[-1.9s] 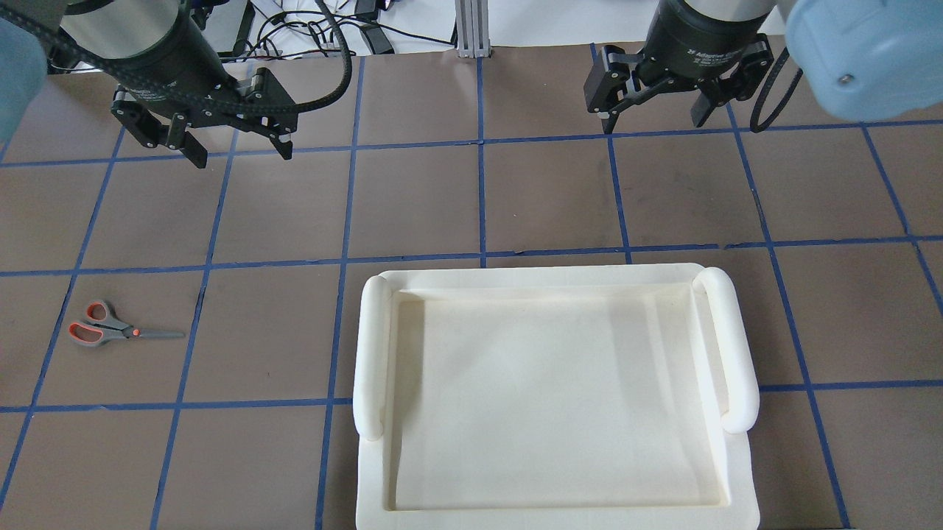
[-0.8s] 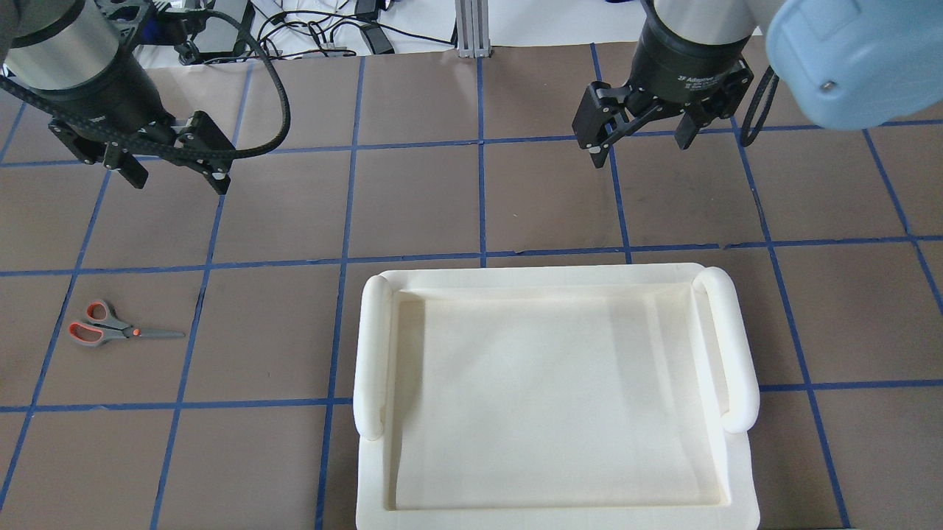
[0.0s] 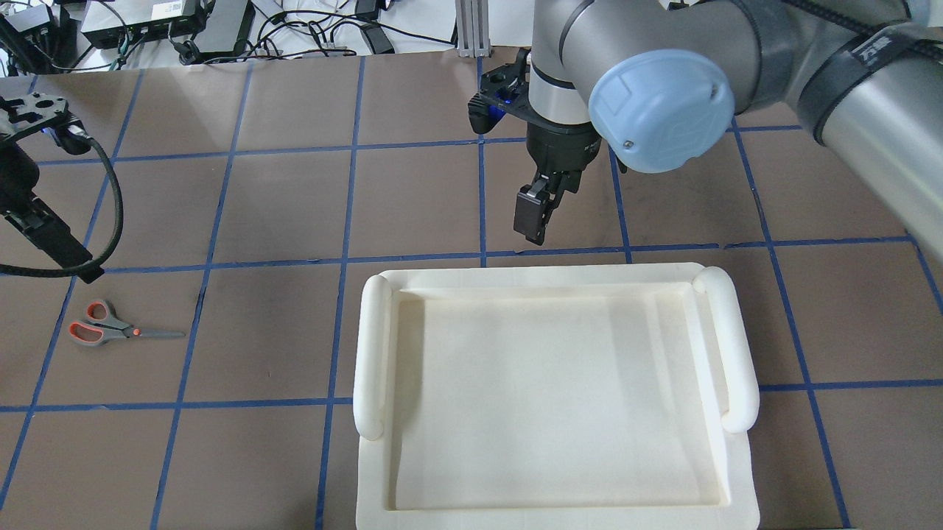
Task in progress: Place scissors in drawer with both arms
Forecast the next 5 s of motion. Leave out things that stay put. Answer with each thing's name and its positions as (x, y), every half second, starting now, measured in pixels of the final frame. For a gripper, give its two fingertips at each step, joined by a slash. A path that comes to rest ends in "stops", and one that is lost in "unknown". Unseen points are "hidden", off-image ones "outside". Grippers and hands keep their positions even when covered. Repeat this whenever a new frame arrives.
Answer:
robot's left gripper: (60, 242)/(96, 277) (51, 266)/(64, 309) (65, 269)/(72, 313) (78, 284)/(79, 328) (98, 292)/(91, 339) (116, 296)/(103, 343) (121, 290)/(102, 337) (121, 305)/(99, 352) (128, 310)/(107, 357) (134, 310)/(114, 352) (137, 317)/(127, 337)
robot's right gripper: (536, 239)/(568, 191) (523, 273)/(529, 224) (528, 285)/(522, 237) (525, 289)/(518, 242) (535, 291)/(528, 246) (534, 295)/(528, 251) (534, 301)/(528, 258) (527, 294)/(522, 254) (520, 280)/(517, 245) (514, 260)/(511, 227) (511, 240)/(508, 208)

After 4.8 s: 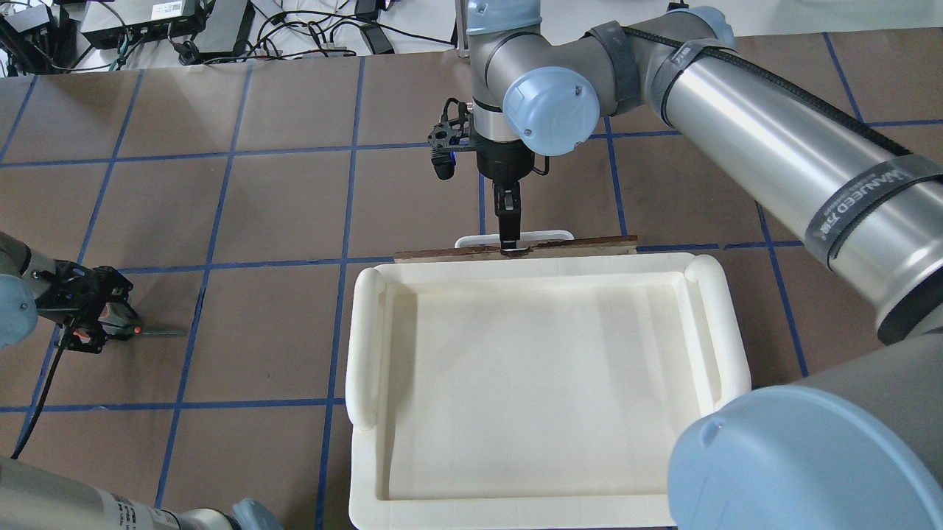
orange and grey scissors: (118, 328) (115, 326) (96, 307) (74, 282) (64, 241) (77, 208) (104, 187) (166, 177) (270, 184) (375, 202) (433, 216)
wooden drawer with white handle: (522, 299) (522, 278) (521, 267) (520, 258) (518, 249) stops
robot's left gripper: (137, 315)/(124, 341) (132, 318)/(124, 336) (112, 303)/(104, 322) (86, 278)/(78, 297) (70, 232)/(61, 251) (87, 200)/(79, 220) (112, 181)/(104, 202) (169, 169)/(163, 191) (283, 171)/(282, 193) (381, 197)/(385, 217) (436, 211)/(441, 233)
robot's right gripper: (510, 246)/(507, 214) (511, 225)/(509, 196) (512, 210)/(510, 181) (511, 202)/(510, 171) (515, 189)/(514, 158) (514, 182)/(513, 151) (515, 170)/(519, 130) (556, 131)/(578, 86) (578, 132)/(628, 93) (582, 159)/(651, 138) (584, 139)/(662, 134)

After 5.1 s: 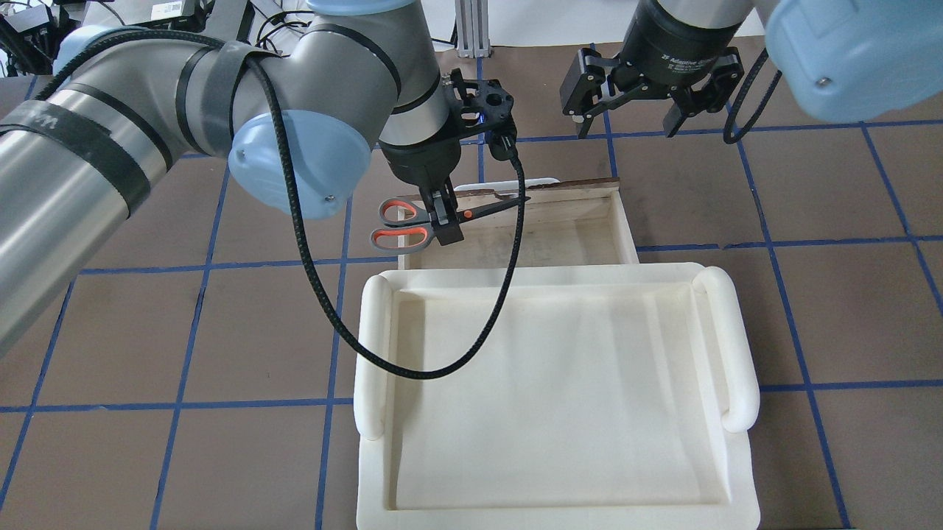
orange and grey scissors: (446, 219) (478, 223) (482, 225) (486, 225) (495, 237) (501, 246) (506, 255) (510, 262) stops
robot's left gripper: (447, 212)/(453, 233) (479, 216)/(485, 237) (484, 218)/(490, 239) (486, 219)/(492, 239) (493, 230)/(498, 250) (499, 242)/(503, 262) (505, 249)/(509, 268) (506, 257)/(510, 277) (502, 237)/(511, 279) (477, 193)/(492, 246) (403, 145)/(428, 199)

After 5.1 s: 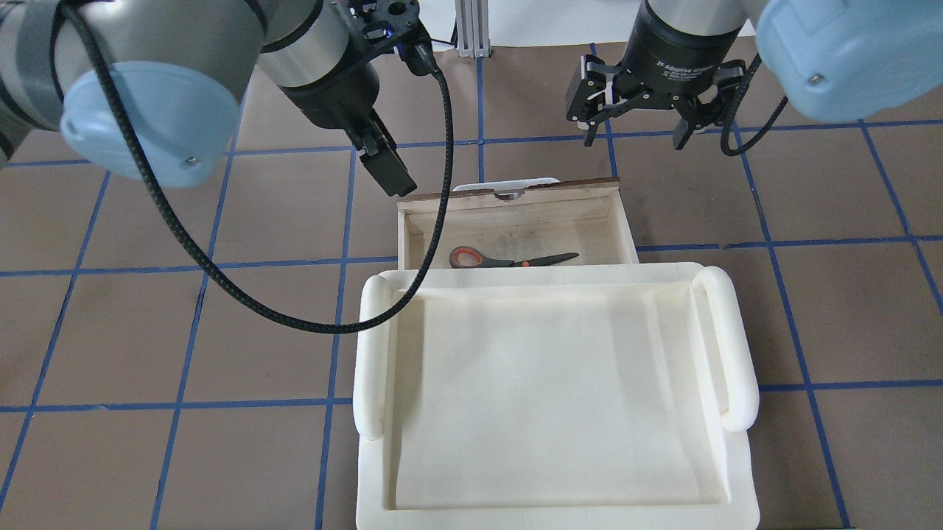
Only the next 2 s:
robot's left gripper: (380, 134)/(409, 188) (279, 119)/(330, 162) (195, 141)/(269, 162) (197, 175)/(276, 172) (193, 185)/(273, 177)

